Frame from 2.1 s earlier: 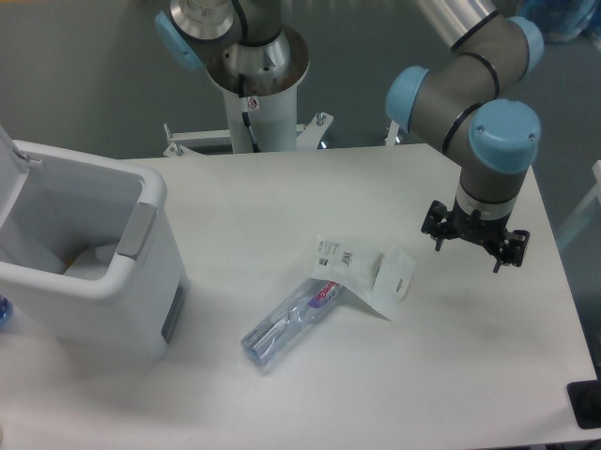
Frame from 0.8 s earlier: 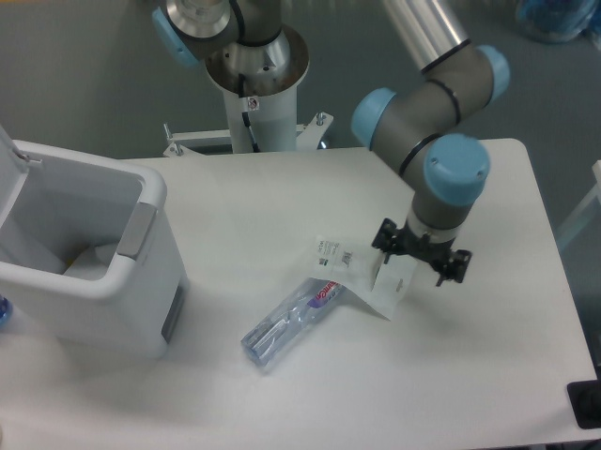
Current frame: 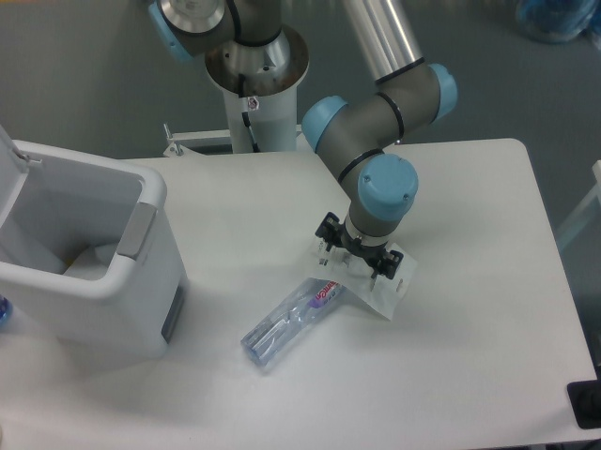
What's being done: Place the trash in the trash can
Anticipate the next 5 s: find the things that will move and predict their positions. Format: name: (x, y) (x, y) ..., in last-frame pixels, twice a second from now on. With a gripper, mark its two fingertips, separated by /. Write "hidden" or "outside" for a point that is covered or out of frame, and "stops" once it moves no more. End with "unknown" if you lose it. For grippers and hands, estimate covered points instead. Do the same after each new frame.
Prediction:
white plastic wrapper: (365, 275) (364, 276) (363, 277) (363, 278) (375, 283) (369, 289) (337, 293) (266, 269) (164, 226) (78, 196) (54, 214)
gripper: (373, 272)/(332, 248) (367, 275)/(329, 252) (350, 268)/(346, 265) (352, 268)/(349, 266) (366, 269)/(363, 268) (393, 279)/(389, 277) (362, 282)/(357, 280) (277, 260)/(273, 258) (135, 213)/(130, 209) (75, 163)/(70, 159) (46, 189)/(16, 159)

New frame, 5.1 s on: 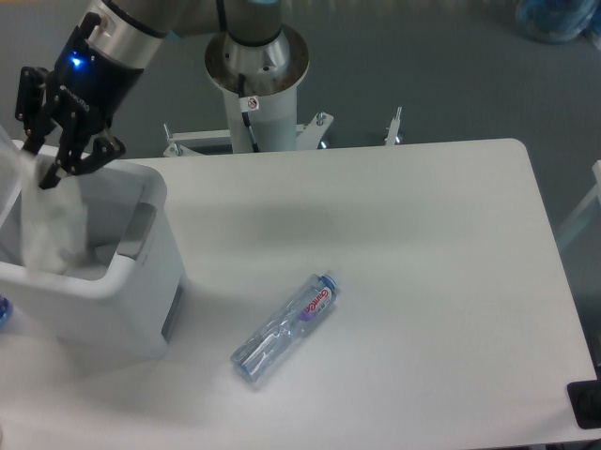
white plastic wrapper: (52, 217) (79, 253) (84, 262) stops
gripper: (52, 193)/(13, 155) (75, 195)/(20, 144) (227, 240)/(159, 201) (308, 316)/(244, 288) (320, 336)/(260, 314) (307, 350)/(253, 330) (304, 355)/(253, 331) (289, 364)/(241, 338) (286, 376)/(240, 350) (287, 376)/(243, 351) (278, 372)/(250, 356)

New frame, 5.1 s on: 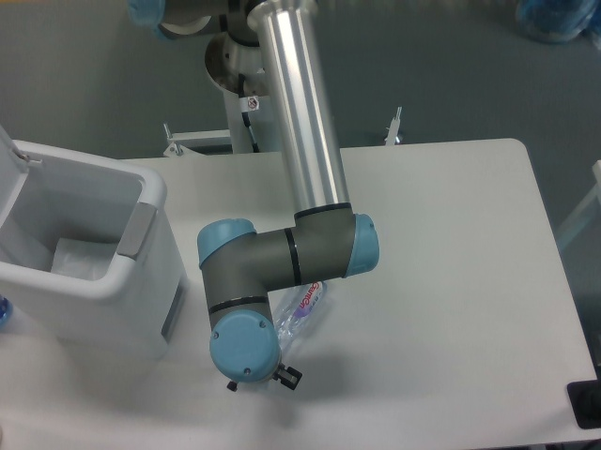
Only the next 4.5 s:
clear plastic bottle: (285, 327) (282, 338) (273, 354) (198, 333) (102, 275) (40, 214) (46, 226) (64, 227) stops
gripper: (278, 372)/(250, 356) (291, 384)/(260, 368) (281, 396)/(239, 378) (212, 375)/(162, 349) (104, 307)/(51, 264) (32, 238)/outside (24, 240)/outside (38, 236)/outside (191, 289)/(128, 233) (406, 307)/(343, 275)

